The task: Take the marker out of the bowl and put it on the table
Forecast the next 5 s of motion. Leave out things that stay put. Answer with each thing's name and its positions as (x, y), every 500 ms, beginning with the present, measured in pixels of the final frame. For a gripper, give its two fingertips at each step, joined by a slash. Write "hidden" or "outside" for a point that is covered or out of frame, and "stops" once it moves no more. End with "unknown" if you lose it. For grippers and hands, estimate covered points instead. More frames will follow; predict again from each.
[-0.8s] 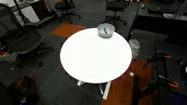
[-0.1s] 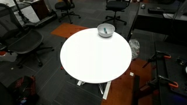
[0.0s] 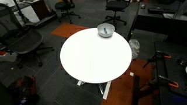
gripper: outside outside outside (130, 1)/(118, 2) (123, 7)/(112, 8) (117, 14)/(106, 14) (115, 18)/(105, 18) (113, 21)/(104, 21) (111, 23)/(102, 24) (110, 26)/(101, 27) (109, 28)/(101, 29)

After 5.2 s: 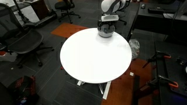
teal-capped marker: (105, 31) (105, 31) (106, 31) (106, 28) (108, 22) (107, 21) (104, 27) (100, 33) (97, 38) (95, 42) (92, 45)
gripper: (109, 29)/(101, 30) (106, 31)/(103, 31) (106, 31)/(104, 31) (106, 26)/(104, 26) (107, 20)/(105, 20) (103, 18)/(102, 19) (99, 24)/(97, 25) (97, 31)/(95, 32) (94, 35)/(92, 36) (92, 38)/(90, 39) (93, 35)/(88, 39)

